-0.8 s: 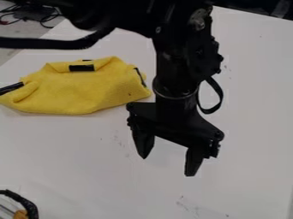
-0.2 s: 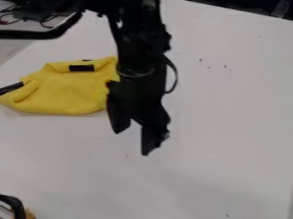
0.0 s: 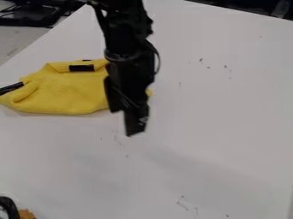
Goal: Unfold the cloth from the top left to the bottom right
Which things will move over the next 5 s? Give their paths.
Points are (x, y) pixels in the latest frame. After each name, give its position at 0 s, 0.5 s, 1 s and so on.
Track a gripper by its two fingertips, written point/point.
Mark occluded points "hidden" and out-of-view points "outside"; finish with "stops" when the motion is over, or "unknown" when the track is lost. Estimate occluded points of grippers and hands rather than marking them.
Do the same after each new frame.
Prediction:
yellow cloth: (79, 87) (79, 87) (79, 87) (79, 87) (79, 87) (79, 87) (79, 87) (78, 87) (78, 87) (79, 91) (79, 97)
black robot gripper: (116, 111)/(134, 135) (97, 79)/(103, 98) (84, 61)/(82, 76) (81, 63)/(78, 76) (82, 63)/(79, 74) (81, 64)/(79, 71) (81, 65)/(81, 69) (81, 66)/(80, 71) (80, 68)/(79, 72) (77, 83)/(76, 88) (74, 118)/(72, 124)

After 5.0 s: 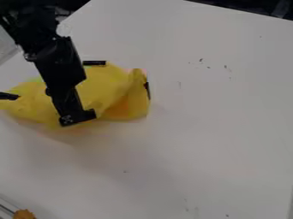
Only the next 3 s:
yellow cloth: (79, 97) (91, 113) (94, 123) (98, 132) stops
black robot gripper: (74, 118)/(72, 124) (76, 155)/(73, 161) (76, 185)/(73, 192) (74, 175)/(82, 191) (78, 137)/(97, 159) (97, 118)/(127, 135) (108, 107)/(146, 122)

